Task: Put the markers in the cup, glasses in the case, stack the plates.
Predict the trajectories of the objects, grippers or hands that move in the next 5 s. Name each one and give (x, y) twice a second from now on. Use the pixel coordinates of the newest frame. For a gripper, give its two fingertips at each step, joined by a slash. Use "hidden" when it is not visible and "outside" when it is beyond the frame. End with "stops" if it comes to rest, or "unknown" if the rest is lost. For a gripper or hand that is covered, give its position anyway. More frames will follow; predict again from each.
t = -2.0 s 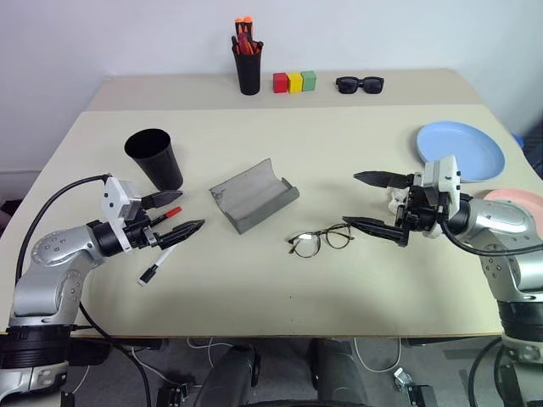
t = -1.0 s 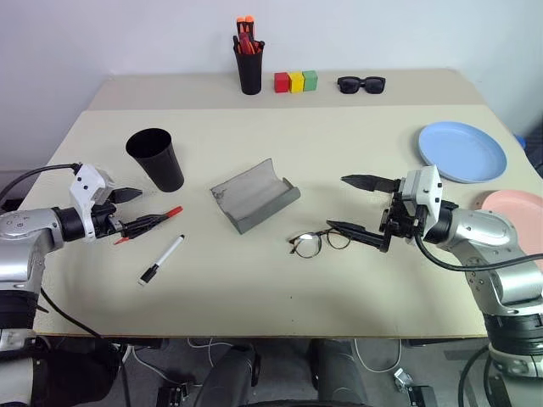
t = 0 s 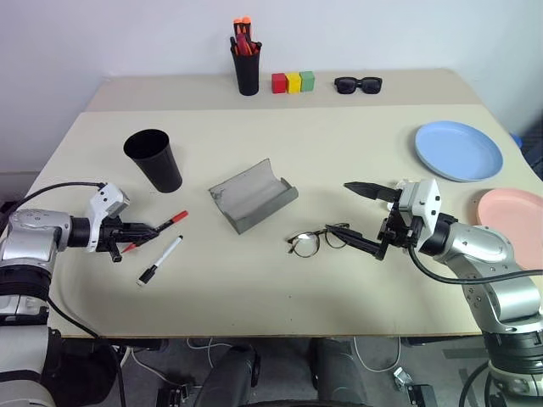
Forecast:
red and black marker: (155, 231) (172, 126) (116, 102) (135, 125) (160, 158) (160, 158) (160, 158) (160, 158) (160, 158) hidden (160, 158)
white marker with black cap: (160, 260) (160, 260) (160, 260) (160, 260) (160, 260) (160, 260) (160, 260) (166, 259) (176, 199) (161, 109) (133, 105)
left gripper: (156, 230)/(160, 233) (172, 131)/(176, 135) (116, 105)/(121, 107) (120, 102)/(140, 108) (126, 104)/(165, 115) (142, 163)/(175, 177) (155, 236)/(186, 254) (165, 252)/(183, 261) (176, 195)/(182, 198) (157, 107)/(164, 110) (137, 100)/(152, 105)
right gripper: (344, 185)/(325, 226) (343, 184)/(325, 224) (343, 182)/(325, 223) (341, 182)/(323, 222) (340, 181)/(322, 221) (339, 187)/(325, 229) (338, 196)/(328, 239) (338, 193)/(326, 235) (340, 189)/(327, 229) (340, 185)/(326, 225) (340, 184)/(326, 224)

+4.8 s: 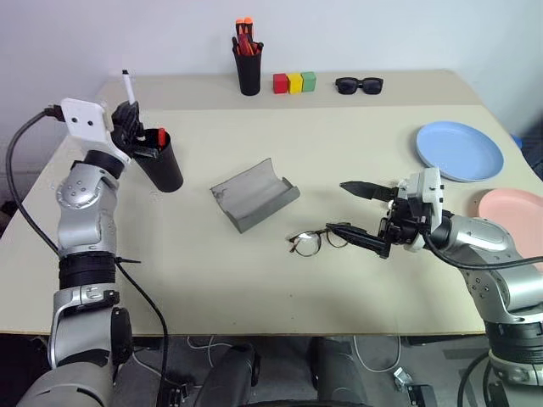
red and black marker: (160, 158) (160, 158) (160, 158) (160, 158) (160, 158) (160, 158) (160, 158) (151, 160) stops
white marker with black cap: (133, 105) hidden hidden (160, 166) (160, 166) (160, 166) (160, 166) (150, 169) stops
gray glasses case: (254, 196) (254, 196) (254, 196) (254, 196) (251, 202) (241, 217) (237, 222) (230, 223) stops
pink plate: (524, 231) (524, 231) (524, 231) (524, 231) (524, 231) (524, 231) (524, 231) (513, 223) stops
crumpled white tissue: (400, 198) (400, 198) (400, 198) (400, 198) (400, 198) (400, 198) (400, 198) (392, 193) stops
left gripper: (130, 102)/(137, 103) (147, 98)/(176, 108) (191, 132)/(223, 144) (253, 192)/(274, 202) (259, 212)/(264, 216) (241, 224)/(245, 229) (236, 220)/(235, 245) (221, 206)/(225, 238) (205, 204)/(213, 240) (200, 204)/(210, 240) (202, 202)/(213, 237)
right gripper: (339, 185)/(326, 225) (340, 184)/(326, 223) (346, 181)/(331, 219) (357, 176)/(339, 215) (358, 171)/(338, 208) (356, 167)/(336, 205) (356, 168)/(336, 207) (332, 191)/(323, 234) (318, 208)/(319, 244) (313, 214)/(317, 243) (310, 215)/(314, 237)

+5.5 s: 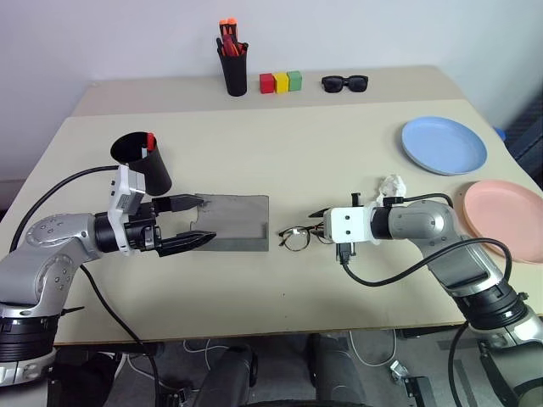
round-framed eyeglasses: (311, 235) (311, 235) (312, 234) (286, 201) (235, 173) (224, 207) (243, 219) (230, 227) (224, 231) stops
left gripper: (204, 200)/(216, 234) (206, 200)/(218, 234) (207, 201)/(219, 235) (191, 196)/(205, 228) (160, 204)/(174, 234) (159, 207)/(171, 237) (155, 209)/(167, 240) (153, 209)/(165, 241) (163, 205)/(176, 236) (181, 203)/(197, 234) (199, 202)/(218, 231)
right gripper: (308, 216)/(311, 231) (306, 212)/(314, 240) (306, 220)/(313, 234) (287, 193)/(289, 198) (242, 168)/(243, 173) (230, 202)/(230, 208) (245, 213)/(245, 219) (249, 210)/(239, 223) (252, 193)/(231, 217) (252, 179)/(231, 207) (253, 165)/(231, 198)

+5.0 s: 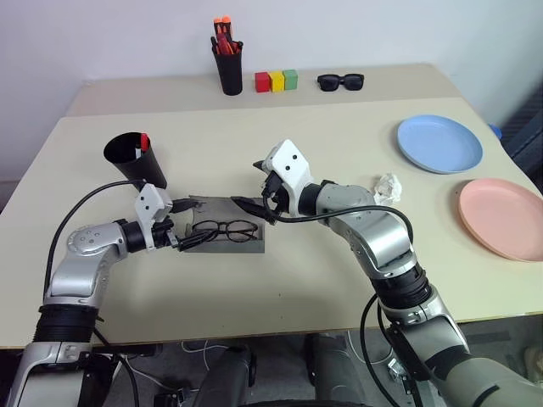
gray glasses case: (226, 225) (226, 225) (226, 225) (226, 225) (226, 227) (226, 235) (225, 244) (222, 248) stops
round-framed eyeglasses: (224, 231) (227, 231) (228, 231) (228, 231) (229, 231) (230, 236) (232, 242) hidden hidden hidden hidden
pink plate: (508, 220) (508, 220) (508, 220) (508, 220) (508, 220) (508, 220) (508, 220) (508, 220) (508, 220) (506, 219) (511, 204)
left gripper: (199, 202)/(218, 231) (211, 188)/(230, 221) (217, 168)/(237, 203) (217, 153)/(227, 170) (218, 164)/(222, 167) (223, 201)/(227, 204) (221, 218)/(225, 221) (217, 222)/(221, 225) (222, 179)/(236, 197) (234, 155)/(249, 185) (242, 158)/(254, 190)
right gripper: (253, 165)/(231, 198) (254, 162)/(231, 195) (253, 154)/(229, 187) (282, 166)/(264, 200) (303, 177)/(289, 215) (301, 176)/(286, 215) (302, 171)/(286, 209) (302, 167)/(286, 206) (365, 147)/(336, 173) (446, 168)/(413, 188) (477, 182)/(458, 196)

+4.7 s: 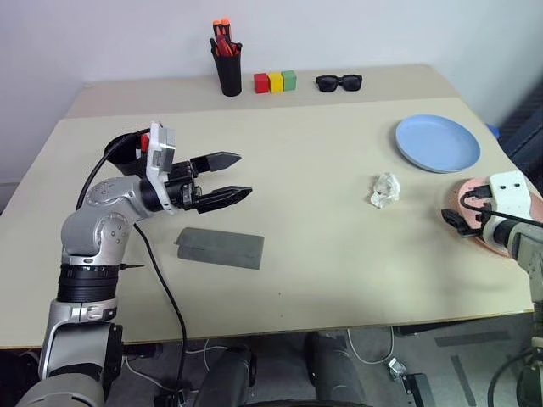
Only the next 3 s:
pink plate: (505, 219) (516, 195) (488, 131) (435, 142) stops
crumpled white tissue: (384, 190) (384, 190) (384, 190) (384, 190) (389, 182) (415, 142) (442, 102)
left gripper: (241, 157)/(253, 189) (242, 159)/(254, 191) (240, 161)/(255, 192) (231, 165)/(250, 195) stops
right gripper: (472, 191)/(441, 212) (480, 177)/(468, 186) (454, 130)/(450, 135) (410, 136)/(400, 142) (412, 120)/(383, 130) (429, 111)/(411, 120) (445, 102)/(440, 109)

